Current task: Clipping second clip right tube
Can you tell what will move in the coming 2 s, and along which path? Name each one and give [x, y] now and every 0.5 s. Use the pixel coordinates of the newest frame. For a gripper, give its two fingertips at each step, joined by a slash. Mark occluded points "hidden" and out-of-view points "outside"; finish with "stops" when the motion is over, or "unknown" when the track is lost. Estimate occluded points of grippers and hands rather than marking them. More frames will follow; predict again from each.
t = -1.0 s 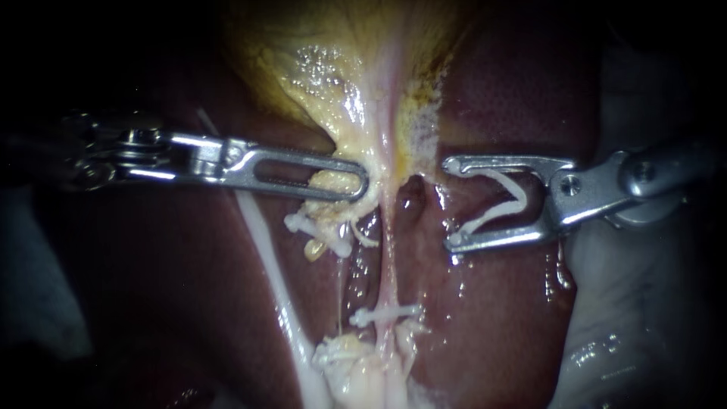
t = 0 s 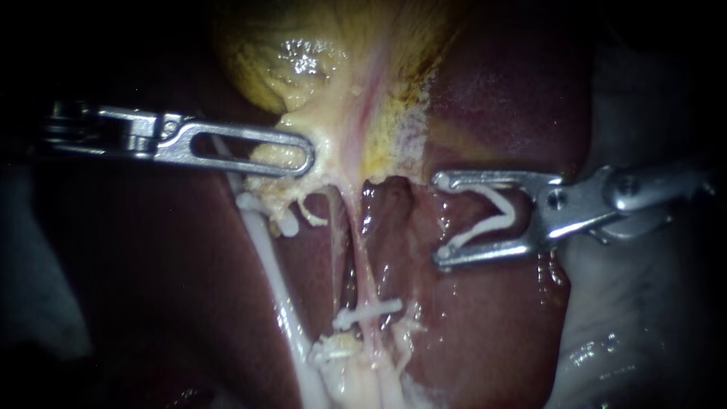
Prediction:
white surgical clip: [479, 217] [416, 270] [376, 300] [372, 298] [368, 297]
right gripper: [434, 180]/[435, 261] [379, 244]/[373, 306] [342, 277]/[335, 335] [335, 286]/[332, 322] [328, 294]/[328, 308]

